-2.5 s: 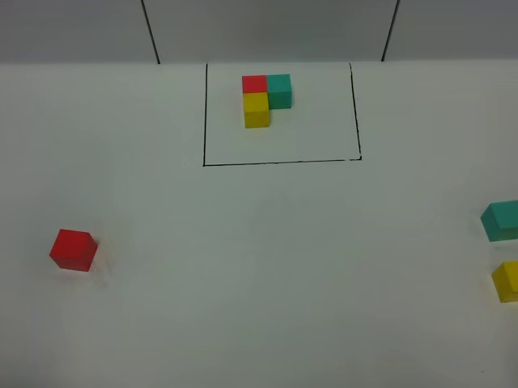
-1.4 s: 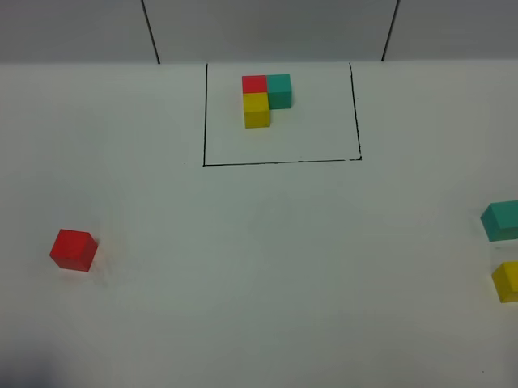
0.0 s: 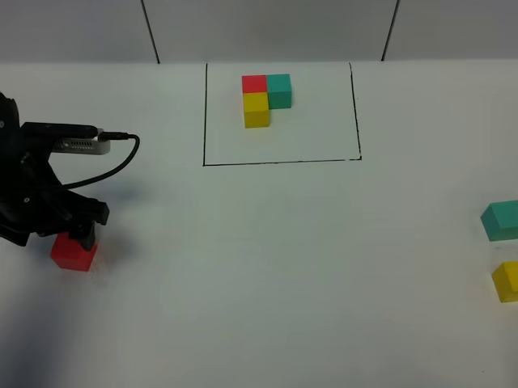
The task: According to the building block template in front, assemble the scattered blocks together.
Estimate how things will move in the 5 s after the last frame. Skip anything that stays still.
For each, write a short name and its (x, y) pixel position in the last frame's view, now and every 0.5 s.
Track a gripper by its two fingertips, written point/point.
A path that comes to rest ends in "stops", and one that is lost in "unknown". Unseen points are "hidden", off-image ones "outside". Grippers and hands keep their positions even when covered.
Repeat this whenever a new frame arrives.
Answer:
red cube: (74, 250) (74, 250) (74, 250) (117, 210) (186, 155) (248, 161) (277, 168) (279, 175) stops
left gripper: (87, 247)/(22, 242) (98, 258)/(35, 255) (92, 265)/(46, 263) (125, 230)/(97, 223) (190, 181)/(174, 167) (244, 187)/(241, 163) (269, 193)/(271, 164) (271, 199)/(273, 170) (270, 202)/(274, 172) (276, 176)/(270, 158) outside

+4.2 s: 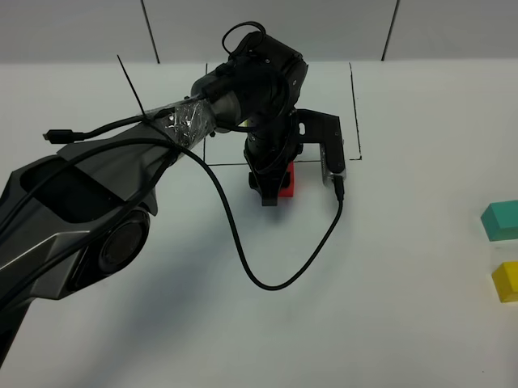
left gripper: (270, 202)/(274, 172) (281, 154)/(267, 145) outside outside outside outside outside outside outside outside outside

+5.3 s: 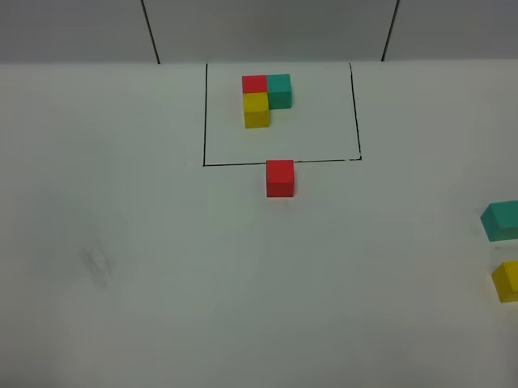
yellow cube: (512, 281) (512, 281) (512, 281) (512, 281) (512, 281) (512, 281) (510, 283) (476, 270) (388, 224) (315, 223) (290, 222)
right gripper: outside outside (503, 271)/(516, 271) (501, 272)/(516, 273) (494, 289)/(516, 288) (489, 297)/(516, 295) (492, 300)/(516, 296) (465, 286)/(489, 281) (370, 239)/(409, 239) (294, 237)/(333, 236) (269, 237)/(310, 235)

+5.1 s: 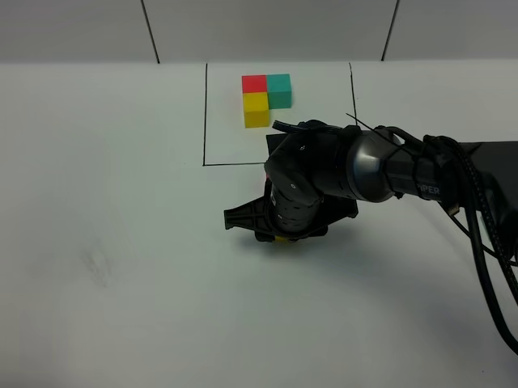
yellow cube: (287, 222) (280, 218) (280, 208) (280, 203) stops
right gripper: (265, 237)/(306, 235) (259, 232)/(301, 231) (260, 224)/(301, 221) (261, 221)/(304, 219) (261, 219)/(306, 217) (260, 218)/(311, 217) (277, 197)/(329, 193) (300, 168)/(355, 160) (440, 201)/(465, 197) outside outside

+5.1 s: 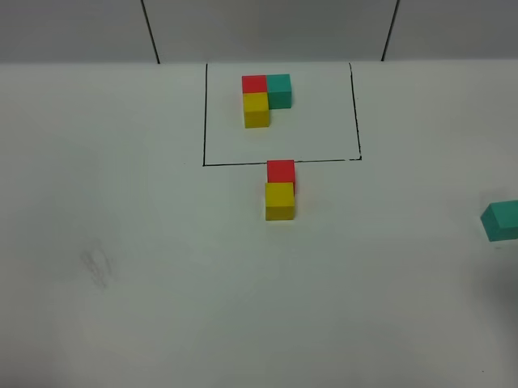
teal cube: (502, 221) (502, 221) (502, 221) (502, 220) (501, 220) (503, 218) (505, 216) (452, 197) (383, 173) (343, 174) (317, 176)
right gripper: outside (500, 221)/(516, 226) (485, 214)/(516, 214) (481, 216)/(516, 211) (489, 230)/(516, 221) (494, 230)/(516, 217) (500, 231)/(516, 213) (460, 215)/(463, 199) (407, 195)/(391, 181) (372, 195)/(356, 184) (345, 200)/(330, 188)

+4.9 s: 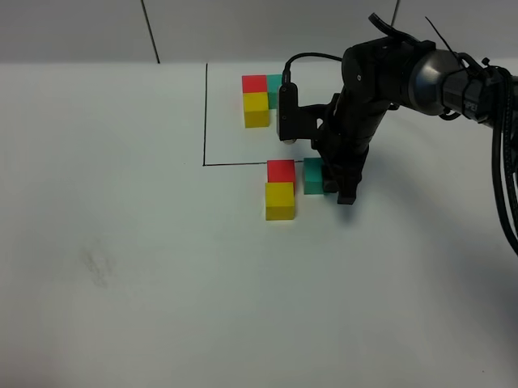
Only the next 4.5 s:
right gripper: (346, 200)/(330, 188) (343, 200)/(326, 187) (341, 200)/(324, 188) (340, 202)/(323, 190) (340, 202)/(323, 190) (355, 190)/(342, 178) (428, 132)/(439, 118) (469, 99)/(494, 84) outside outside

